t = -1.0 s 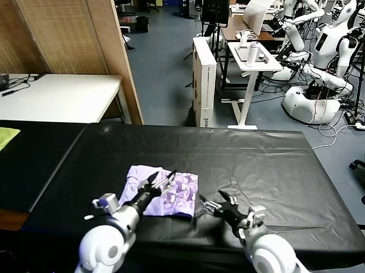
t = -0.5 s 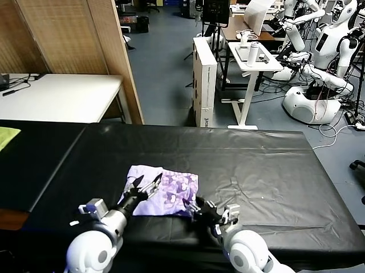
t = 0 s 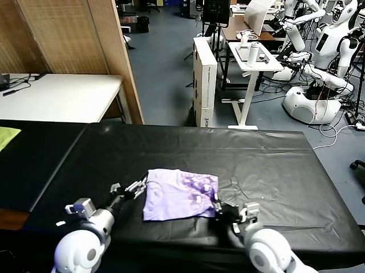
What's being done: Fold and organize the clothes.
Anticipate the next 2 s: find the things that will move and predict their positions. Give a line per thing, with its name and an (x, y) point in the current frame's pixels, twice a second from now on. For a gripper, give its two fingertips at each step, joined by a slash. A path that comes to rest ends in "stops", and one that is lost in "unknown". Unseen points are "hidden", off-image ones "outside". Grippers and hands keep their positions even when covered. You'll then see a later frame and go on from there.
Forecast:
folded purple patterned shirt: (180, 194) (188, 194) (196, 194) stops
robot's left gripper: (133, 174)/(153, 172) (129, 175)/(148, 172) (122, 175)/(143, 173) (102, 178)/(126, 181) (91, 202)/(116, 203)
robot's right gripper: (206, 196)/(204, 196) (232, 194)/(226, 195) (250, 174)/(228, 179) (275, 174)/(249, 179) (291, 202)/(263, 205)

